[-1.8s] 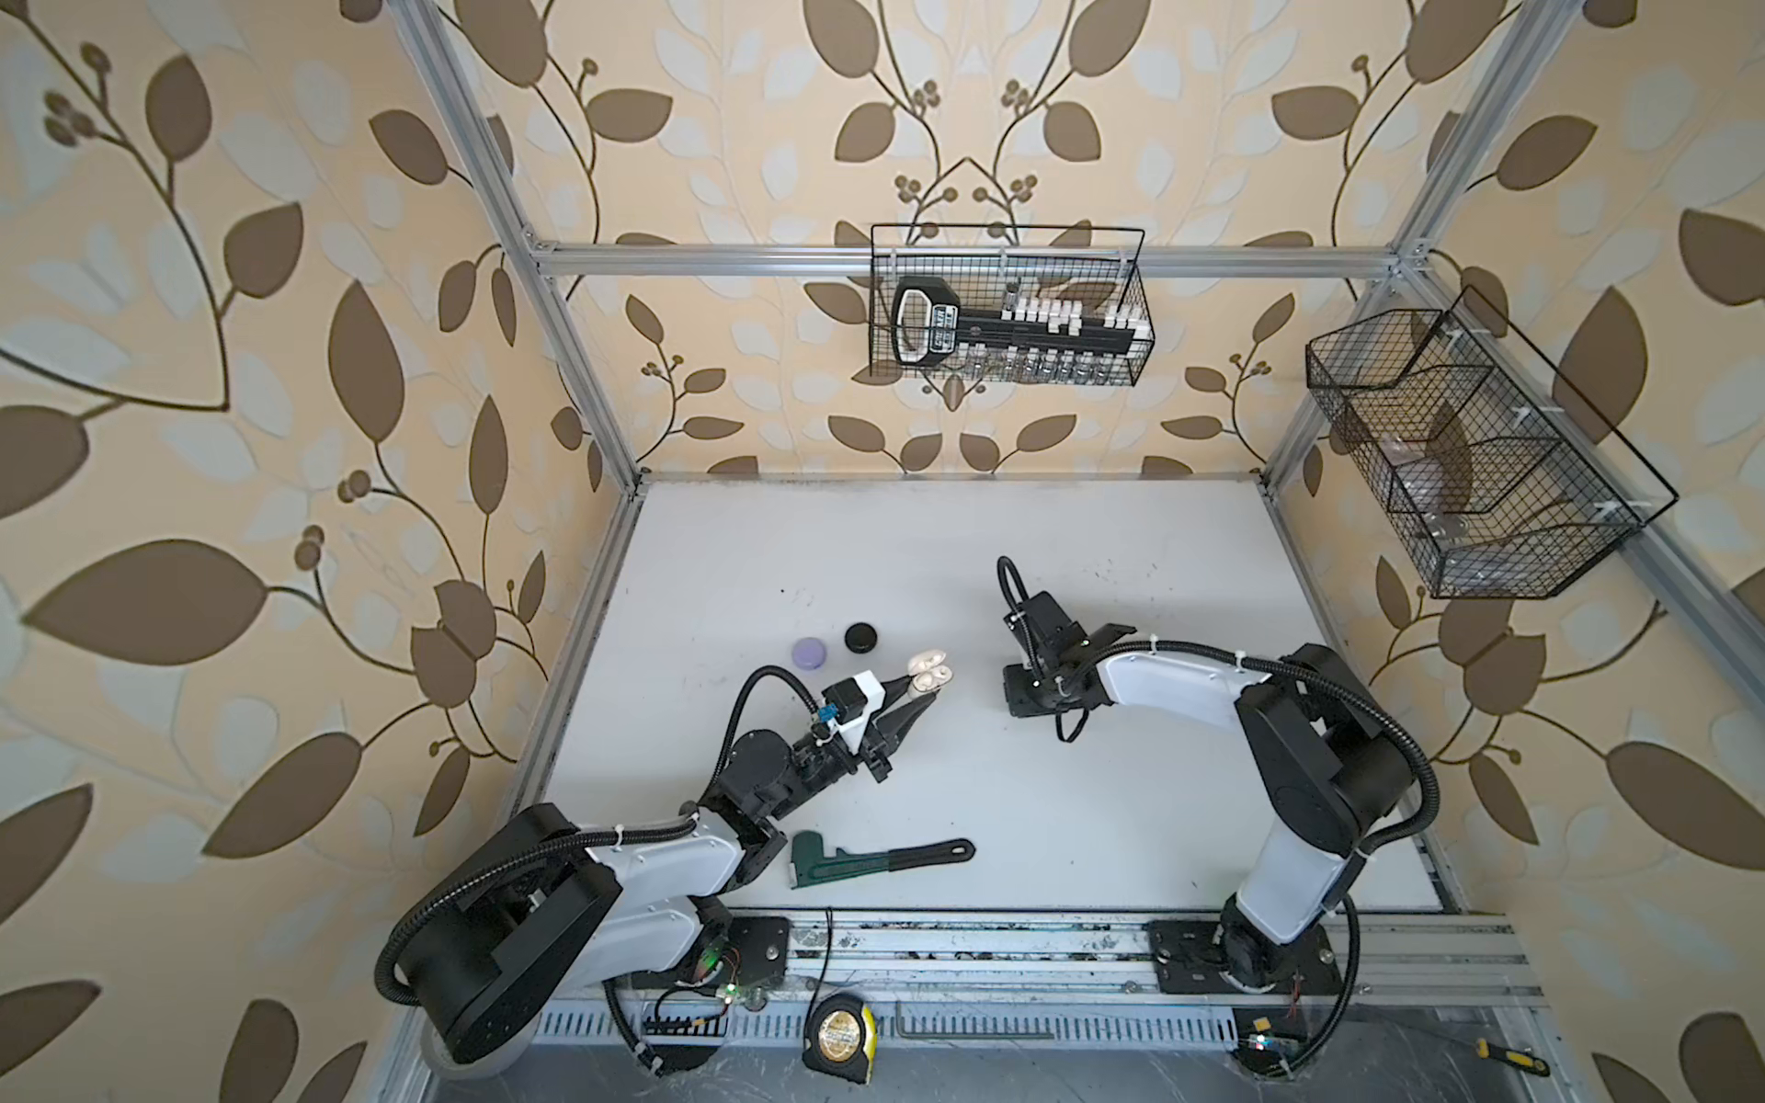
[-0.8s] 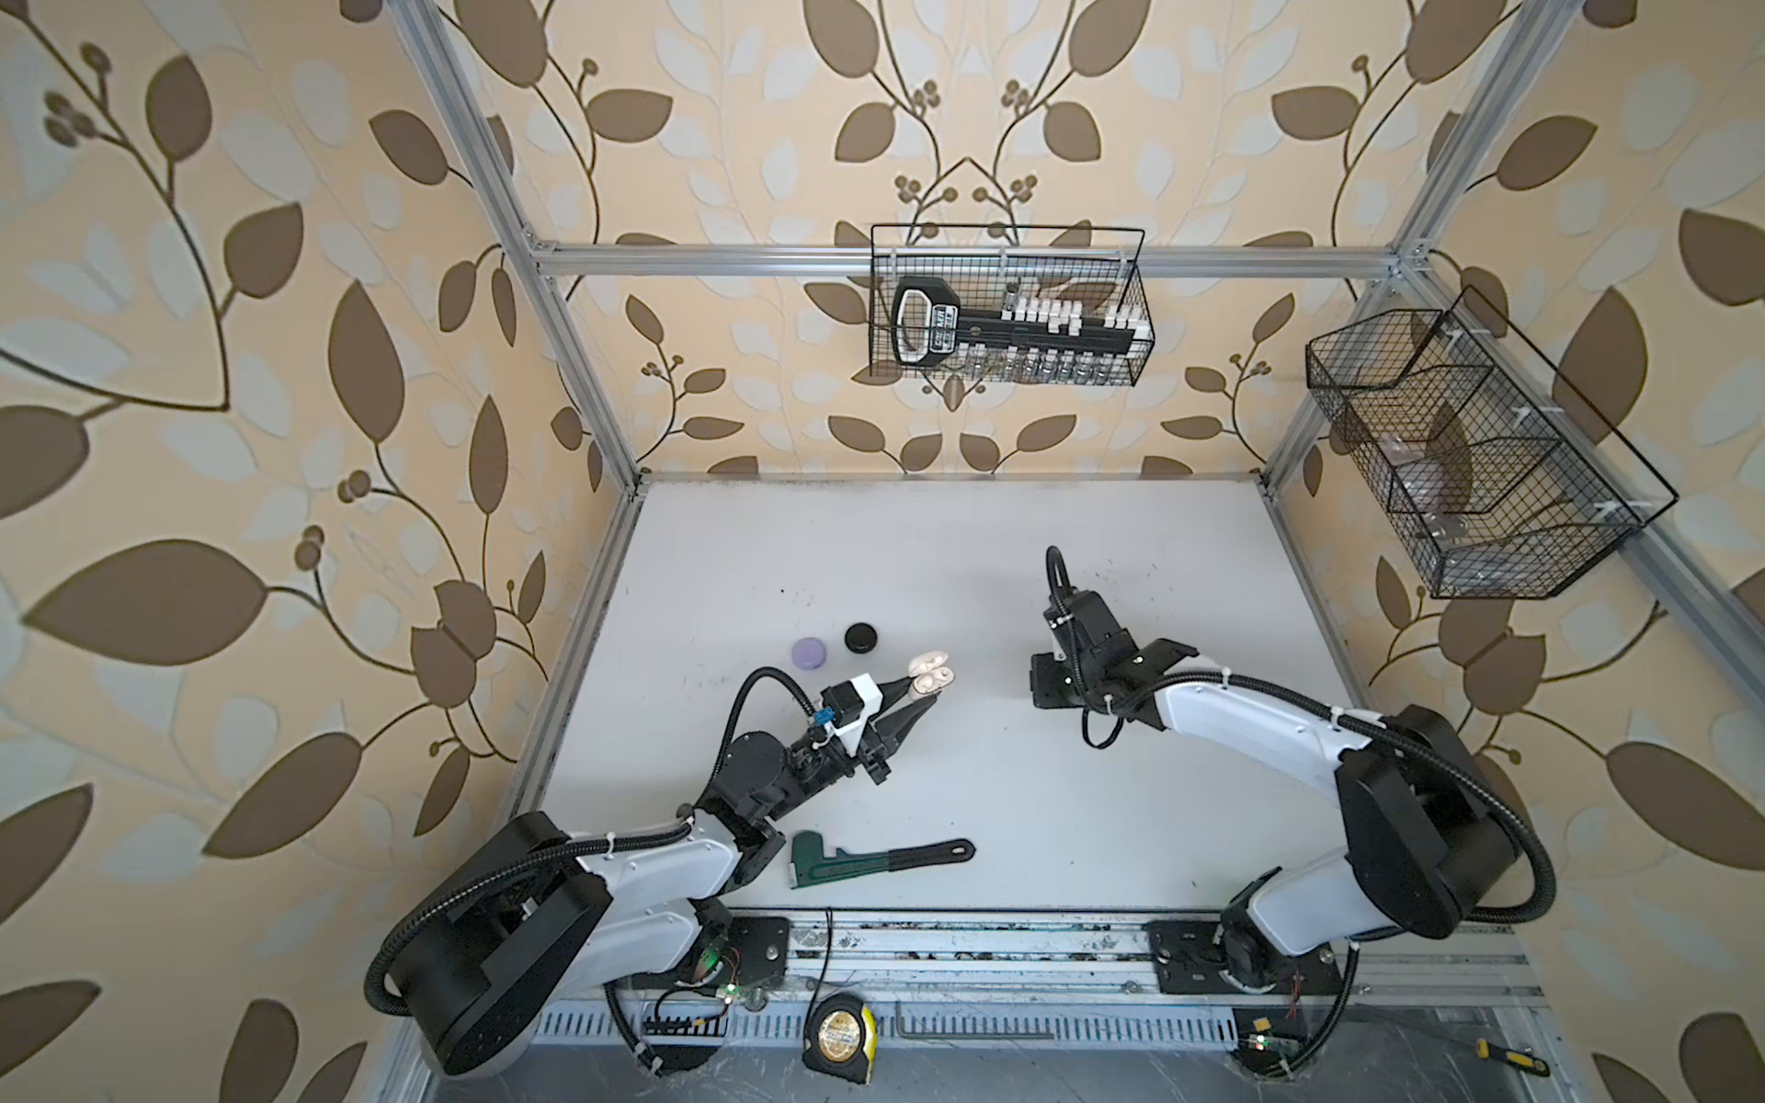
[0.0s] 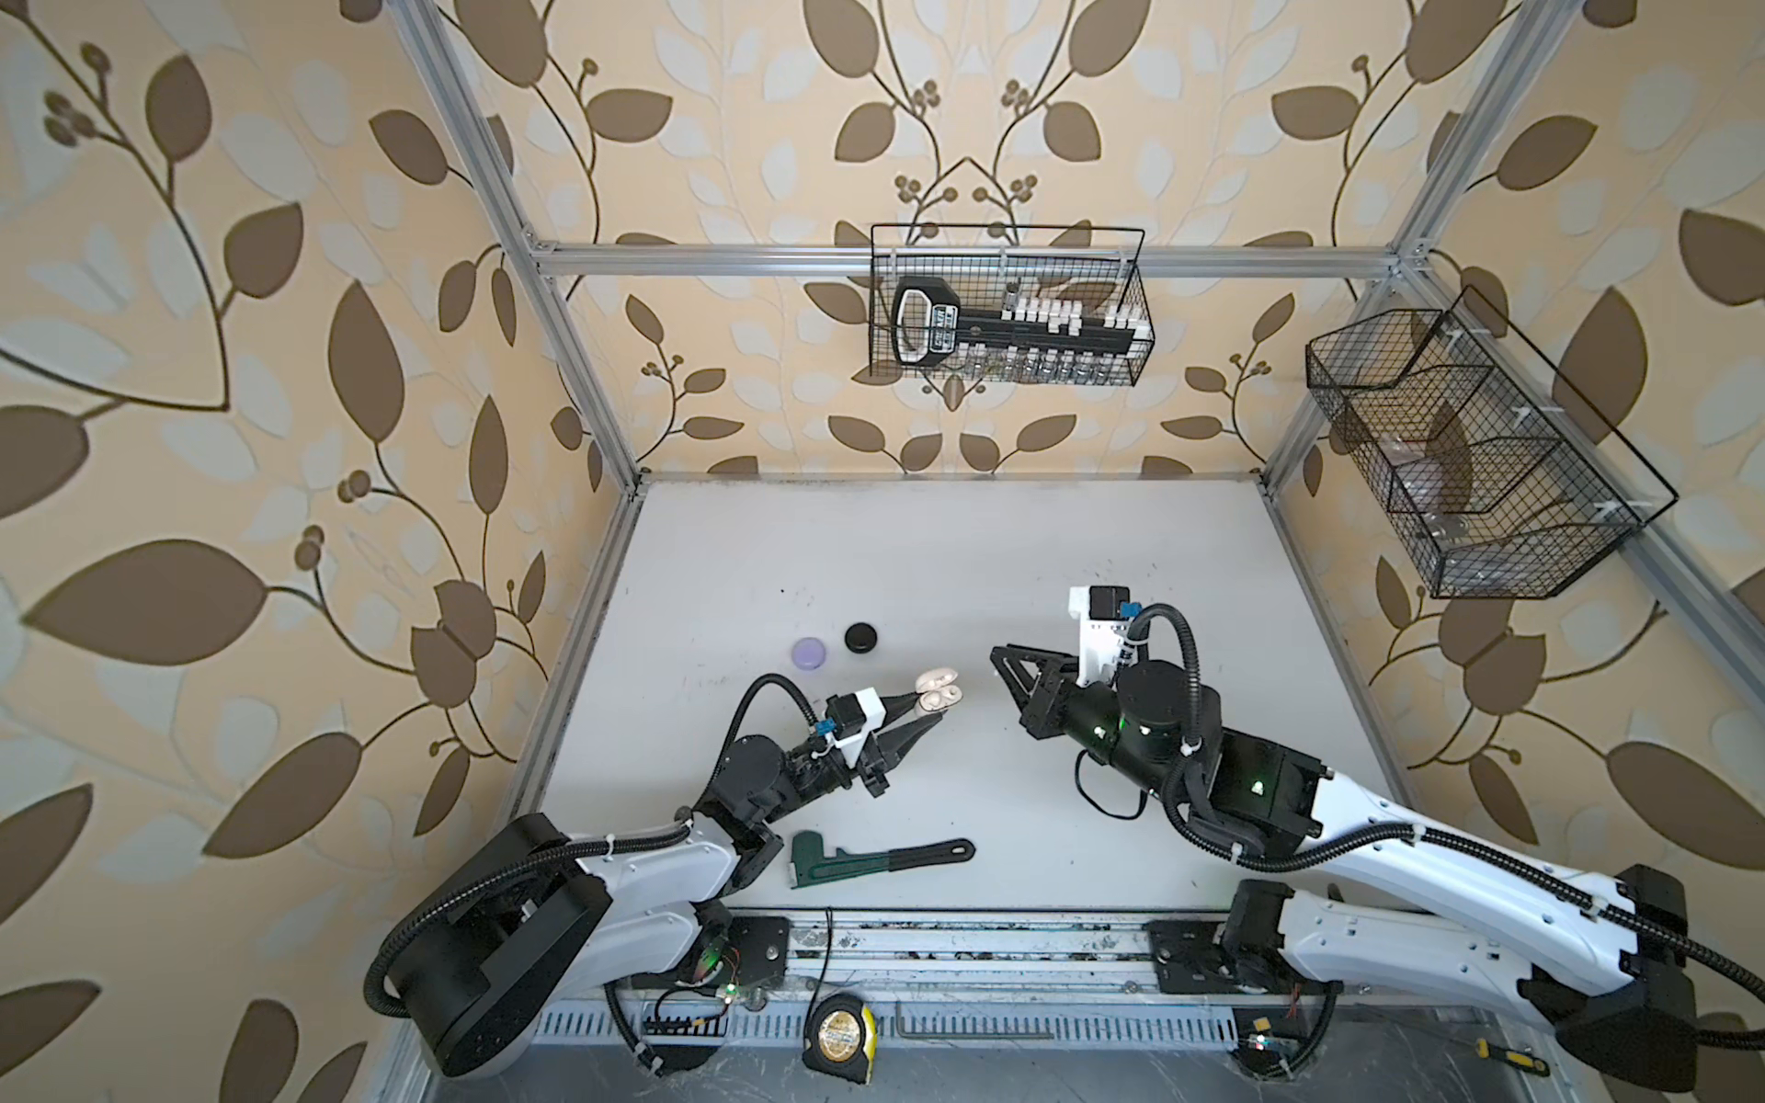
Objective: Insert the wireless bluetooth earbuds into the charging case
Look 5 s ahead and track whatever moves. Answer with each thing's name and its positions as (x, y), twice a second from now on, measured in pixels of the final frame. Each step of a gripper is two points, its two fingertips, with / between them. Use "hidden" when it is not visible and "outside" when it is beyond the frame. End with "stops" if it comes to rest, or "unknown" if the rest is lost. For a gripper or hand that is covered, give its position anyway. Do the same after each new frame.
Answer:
pale pink earbud: (993, 656) (971, 687) (961, 687) (960, 687) (955, 687) (950, 691) (948, 692) (946, 692) (951, 691) stops
robot's right gripper: (996, 653)/(1003, 653) (976, 679)/(983, 679) (965, 680)/(972, 679) (964, 685)/(971, 684) (961, 682)/(968, 682) (954, 687)/(961, 686) (961, 682)/(968, 681) (953, 687)/(966, 685) (985, 675)/(1002, 673) (982, 680)/(997, 680) (968, 686)/(983, 685)

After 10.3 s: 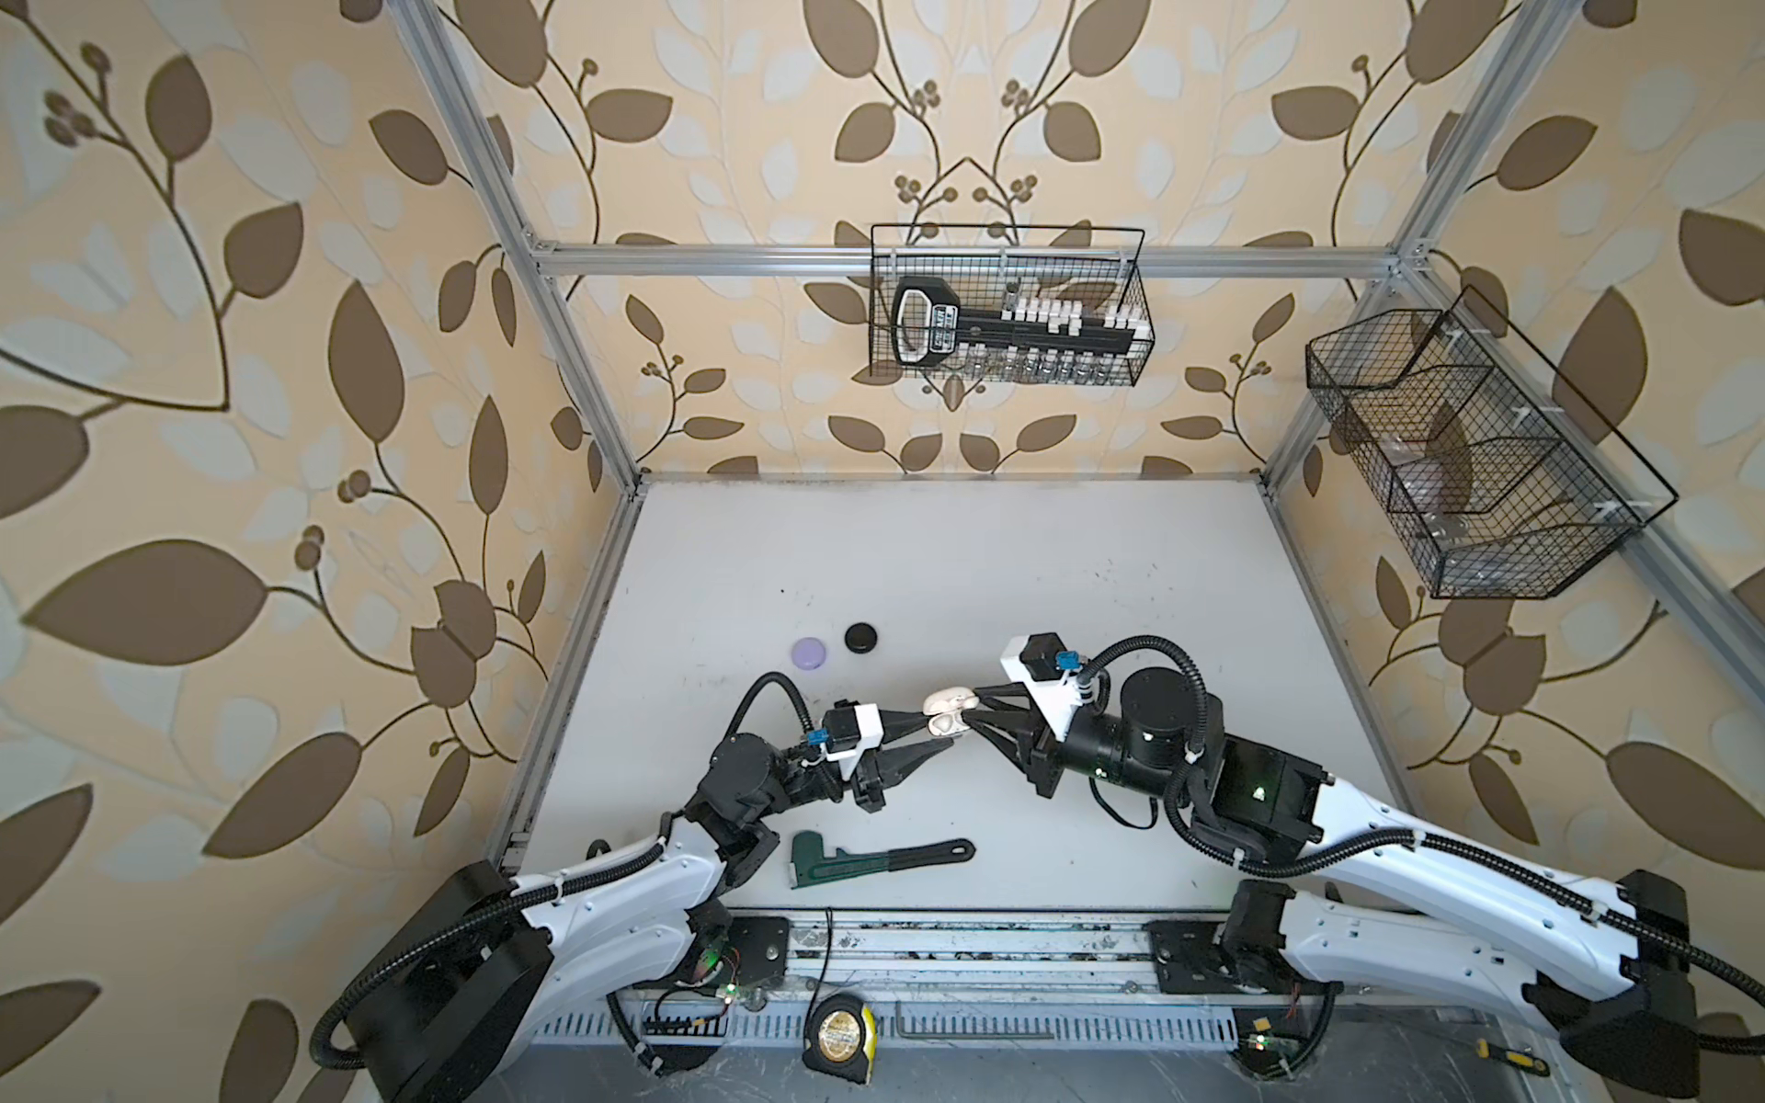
robot's right gripper: (962, 718)/(972, 700) (974, 729)/(994, 693) (962, 737)/(984, 701) (956, 741)/(977, 702) (965, 721)/(983, 700) (958, 696)/(964, 690) (966, 699)/(974, 695) (970, 698)/(979, 697) (983, 665)/(990, 665) (956, 670)/(964, 670) (950, 671)/(958, 672)

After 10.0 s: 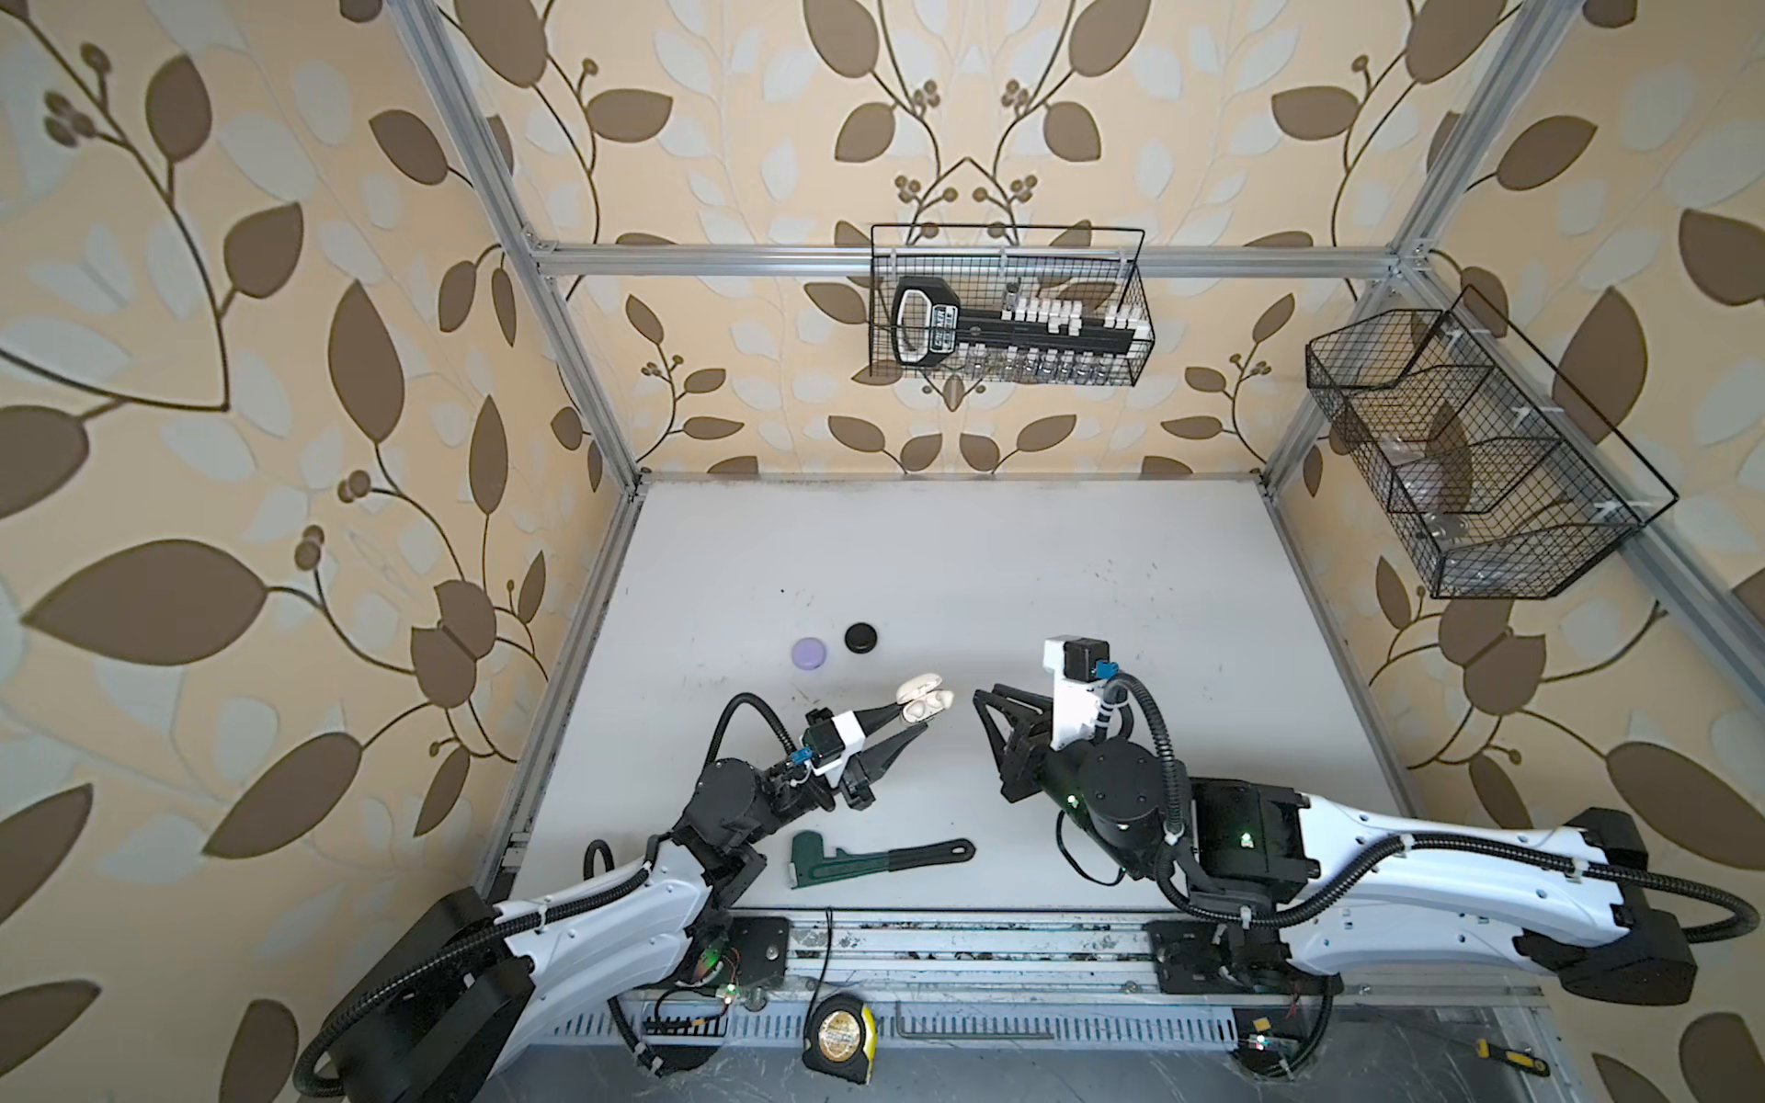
pale pink charging case: (921, 695) (921, 695) (921, 695) (924, 695) (950, 713) (969, 735) (971, 738) (956, 728) (944, 721) stops
pale pink earbud: (943, 698) (943, 698) (941, 696) (944, 696) (967, 718) (983, 742) (983, 747) hidden hidden hidden (962, 714)
robot's left gripper: (914, 705)/(924, 722) (914, 705)/(923, 722) (914, 705)/(923, 722) (914, 705)/(924, 722) (941, 711)/(948, 729) (959, 740)/(962, 759) (960, 747)/(963, 766) (943, 733)/(948, 752) stops
robot's right gripper: (977, 696)/(993, 692) (956, 712)/(969, 707) (945, 714)/(958, 709) (934, 726)/(966, 695) (1005, 758)/(1022, 705) (993, 773)/(998, 735) (989, 762)/(991, 749) (961, 742)/(966, 733) (932, 716)/(938, 708) (973, 707)/(979, 700) (965, 713)/(972, 706)

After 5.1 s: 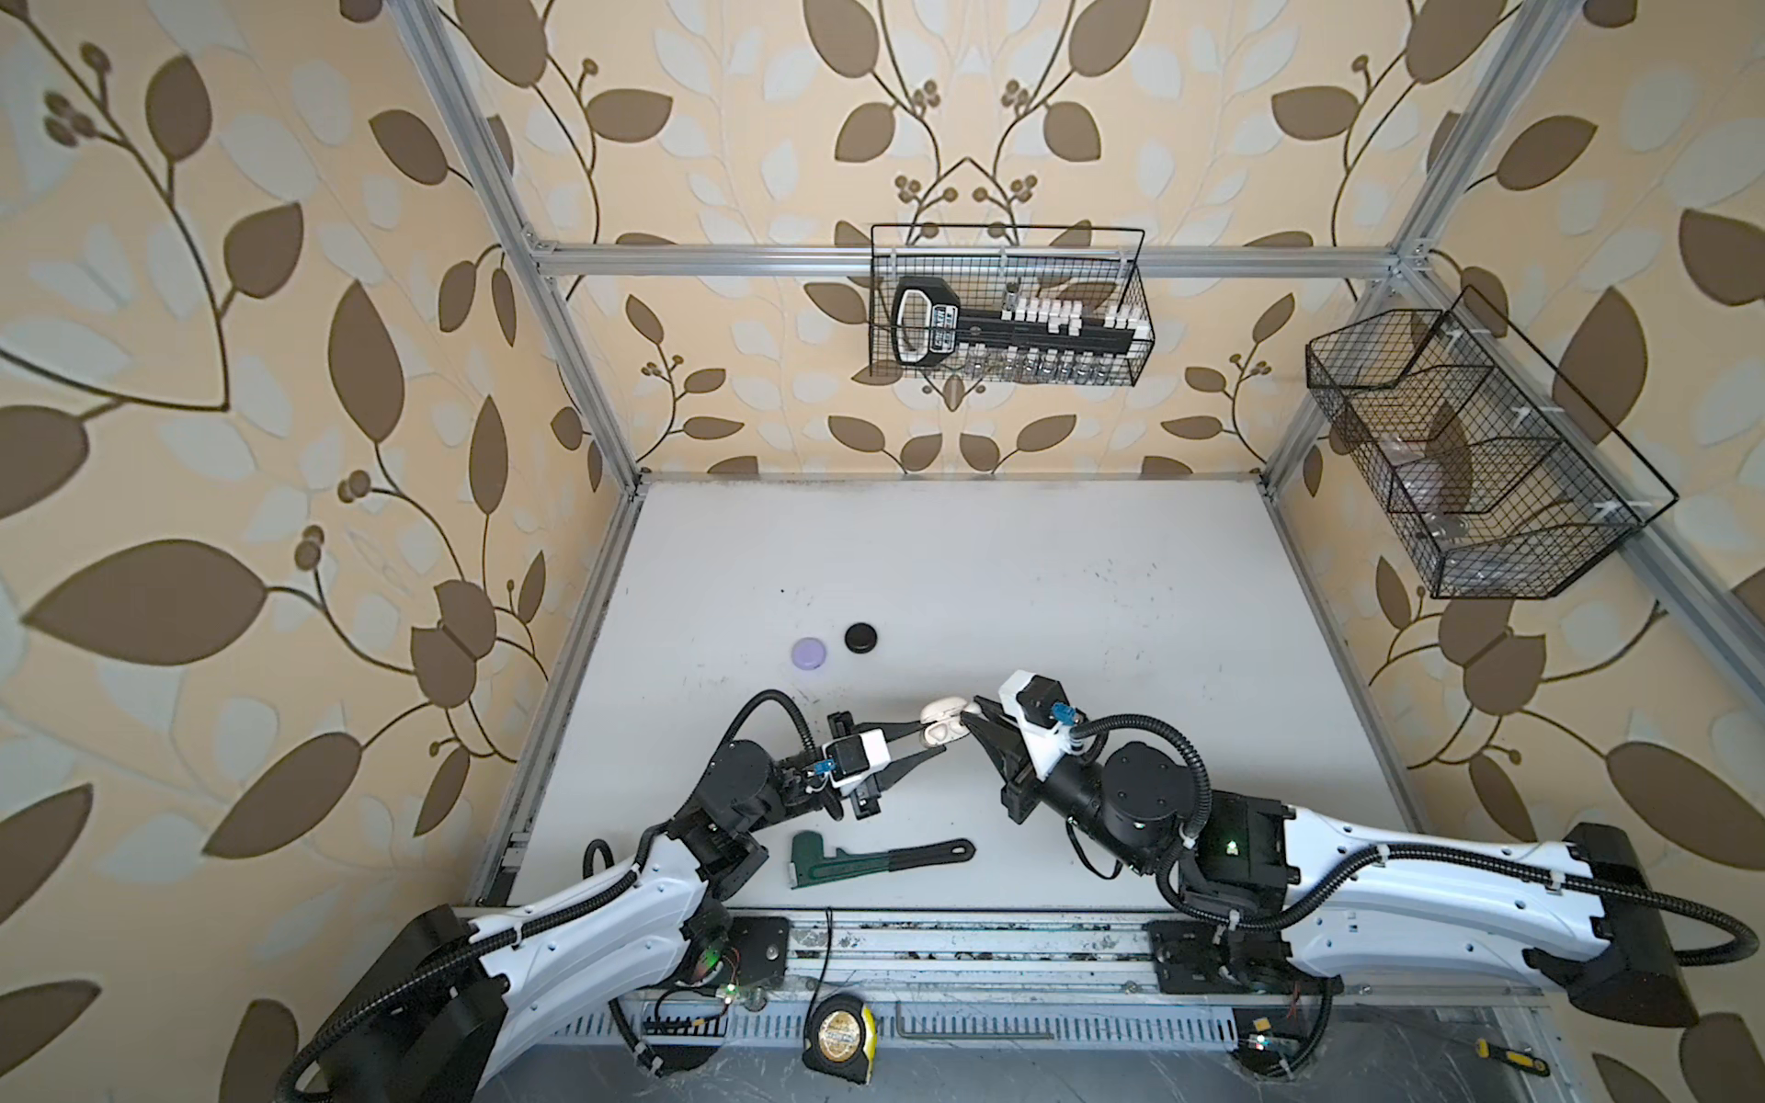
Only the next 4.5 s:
pale pink charging case: (943, 720) (943, 722) (943, 720) (943, 722) (939, 720) (938, 718) (937, 712) (931, 688) (928, 667) (912, 674)
pale pink earbud: (962, 714) (952, 717) (954, 720) (960, 720) (955, 718) (956, 719) (990, 804) (1071, 854) (1103, 874) hidden
robot's left gripper: (937, 726)/(943, 745) (936, 729)/(942, 747) (932, 726)/(939, 744) (932, 729)/(939, 748) (928, 726)/(935, 745) (926, 724)/(933, 743) (925, 723)/(933, 741) (912, 692)/(922, 706) (921, 661)/(931, 673) (901, 686)/(910, 698)
robot's right gripper: (964, 714)/(971, 707) (953, 722)/(960, 715) (954, 730)/(961, 724) (959, 726)/(966, 720) (953, 726)/(960, 720) (947, 722)/(968, 709) (980, 714)/(1005, 698) (1058, 659)/(1098, 658) (1084, 732)/(1126, 734) (1091, 840)/(1135, 835)

